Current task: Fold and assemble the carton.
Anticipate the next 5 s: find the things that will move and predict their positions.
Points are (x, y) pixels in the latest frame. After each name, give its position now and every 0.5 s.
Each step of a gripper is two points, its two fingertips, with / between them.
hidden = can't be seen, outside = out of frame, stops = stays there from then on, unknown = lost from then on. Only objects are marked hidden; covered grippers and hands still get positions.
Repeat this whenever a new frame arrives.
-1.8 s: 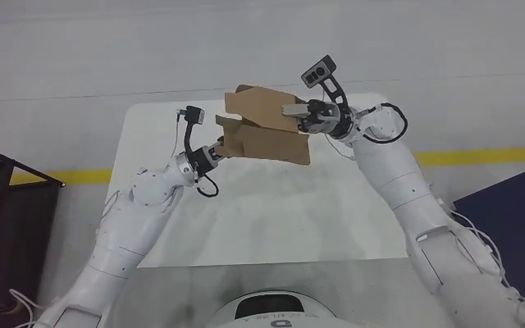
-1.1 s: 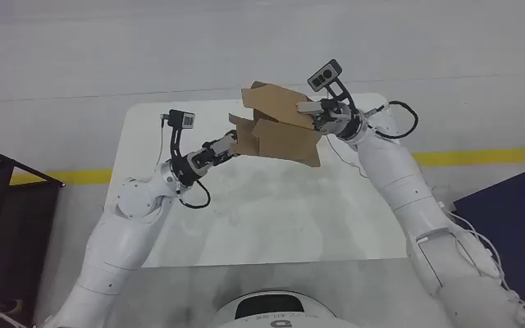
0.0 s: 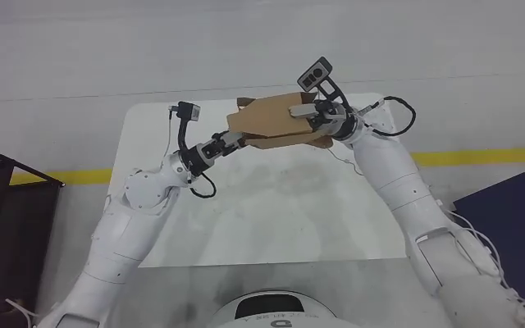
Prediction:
brown cardboard carton: (279, 122) (278, 118) (277, 112) (276, 108) (282, 117) (276, 128) (282, 130) (279, 137) (278, 141) (284, 140) (287, 140)
left gripper: (248, 133)/(249, 139) (250, 125)/(253, 133) (234, 120)/(239, 129) (205, 121)/(212, 126) (203, 121)/(207, 127) (221, 97)/(222, 109) (256, 103)/(251, 108) (261, 113)/(249, 107) (256, 119)/(239, 106) (247, 124)/(225, 108) (265, 135)/(232, 108)
right gripper: (290, 110)/(292, 116) (286, 102)/(289, 108) (287, 95)/(289, 101) (289, 91)/(290, 97) (291, 97)/(290, 102) (286, 107)/(285, 112) (289, 110)/(288, 115) (287, 117)/(286, 122) (287, 122)/(287, 127) (293, 121)/(292, 125) (294, 121)/(293, 126)

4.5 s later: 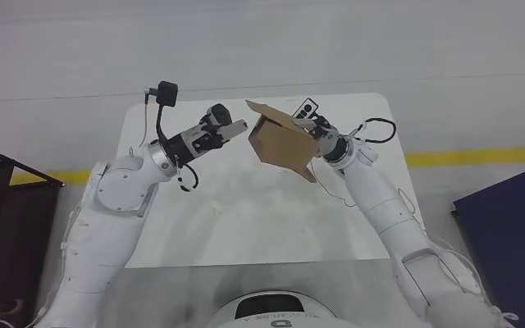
brown cardboard carton: (284, 140) (287, 140) (289, 138) (287, 137) (288, 136) (289, 141) (287, 144) (282, 149) (282, 153) (284, 156) (285, 157)
left gripper: (247, 124)/(225, 108) (265, 135)/(232, 108) (265, 133)/(233, 106) (243, 125)/(222, 108) (225, 117)/(212, 108) (204, 96)/(228, 124) (190, 81)/(235, 126) (207, 81)/(249, 132) (226, 87)/(263, 138) (243, 98)/(268, 142) (257, 127)/(263, 142)
right gripper: (293, 121)/(292, 125) (294, 121)/(293, 126) (298, 119)/(297, 124) (297, 118)/(296, 123) (298, 117)/(297, 122) (297, 123)/(296, 127) (294, 126)/(294, 131) (288, 131)/(289, 136) (288, 136)/(289, 141) (291, 139)/(291, 144) (291, 139)/(292, 144)

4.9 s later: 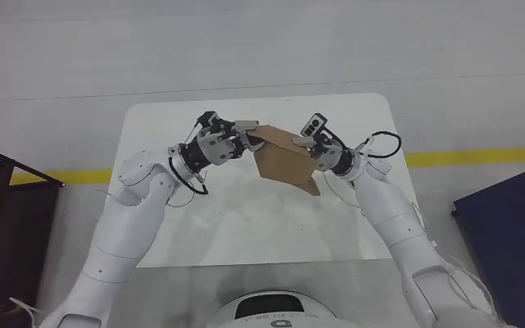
left gripper: (258, 124)/(265, 139) (254, 141)/(257, 152) (251, 150)/(253, 164) (250, 151)/(252, 173) (256, 153)/(257, 184) (263, 157)/(261, 191) (266, 161)/(264, 193) (269, 161)/(267, 190) (220, 133)/(233, 177) (169, 114)/(196, 161) (149, 115)/(176, 158)
right gripper: (291, 139)/(292, 144) (291, 139)/(292, 144) (289, 141)/(290, 146) (285, 144)/(286, 149) (284, 146)/(285, 151) (283, 146)/(285, 151) (284, 147)/(286, 152) (286, 146)/(287, 151) (289, 140)/(290, 145) (285, 141)/(287, 145) (282, 155)/(284, 156)

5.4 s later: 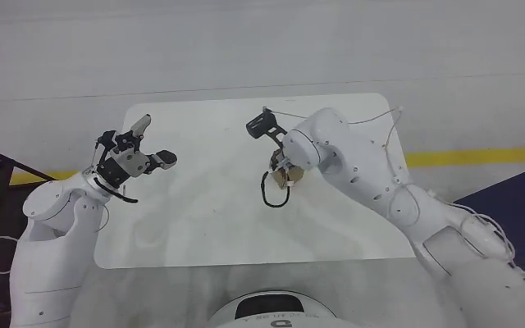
brown cardboard carton: (287, 165) (288, 163) (288, 163) (288, 163) (286, 162) (281, 161) (277, 163) stops
left gripper: (149, 115)/(176, 158) (149, 115)/(176, 158) (149, 113)/(176, 157) (183, 119)/(196, 158) (220, 125)/(220, 159) (249, 128)/(244, 159) (264, 134)/(257, 162) (246, 132)/(241, 160) (223, 121)/(221, 149) stops
right gripper: (279, 170)/(282, 168) (287, 142)/(288, 145) (290, 131)/(289, 136) (284, 145)/(285, 151) (280, 154)/(283, 160) (280, 154)/(282, 161) (278, 154)/(280, 161) (281, 156)/(283, 162) (289, 163)/(290, 165) (285, 167)/(289, 161) (284, 173)/(288, 166)

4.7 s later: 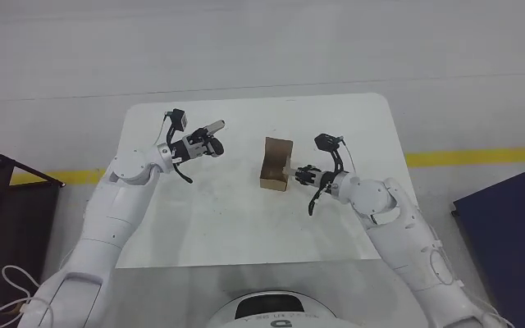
left gripper: (224, 122)/(222, 149) (224, 122)/(222, 149) (224, 122)/(222, 149) (224, 122)/(222, 149) (224, 122)/(222, 149) (224, 122)/(222, 149) (237, 149)/(235, 159) (252, 156)/(249, 160) (263, 157)/(259, 161) (268, 155)/(263, 159) (270, 151)/(265, 155)
right gripper: (284, 169)/(288, 159) (284, 175)/(288, 171) (286, 175)/(290, 172) (291, 175)/(294, 172) (280, 165)/(284, 164) (291, 154)/(294, 159) (280, 158)/(283, 164) (276, 159)/(279, 166) stops

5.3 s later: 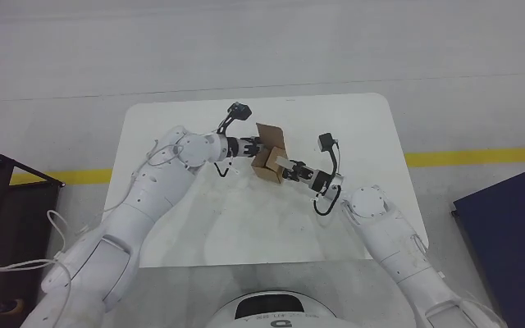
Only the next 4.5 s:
brown cardboard carton: (270, 157) (271, 157) (273, 157) (274, 157) (273, 157) (273, 157) (273, 159) (274, 161) (275, 166) (275, 168)
left gripper: (272, 147)/(267, 151) (273, 149)/(268, 153) (273, 151)/(269, 155) (274, 153)/(269, 157) (269, 148)/(265, 152) (262, 125)/(260, 129) (272, 125)/(270, 128) (273, 130)/(270, 133) (271, 140)/(268, 143) (269, 144)/(266, 146)
right gripper: (276, 159)/(279, 166) (276, 159)/(279, 166) (276, 159)/(279, 166) (276, 159)/(279, 166) (278, 157)/(280, 164) (270, 163)/(273, 168) (263, 179)/(267, 180) (272, 176)/(276, 174) (281, 163)/(284, 166) (283, 175)/(286, 175)

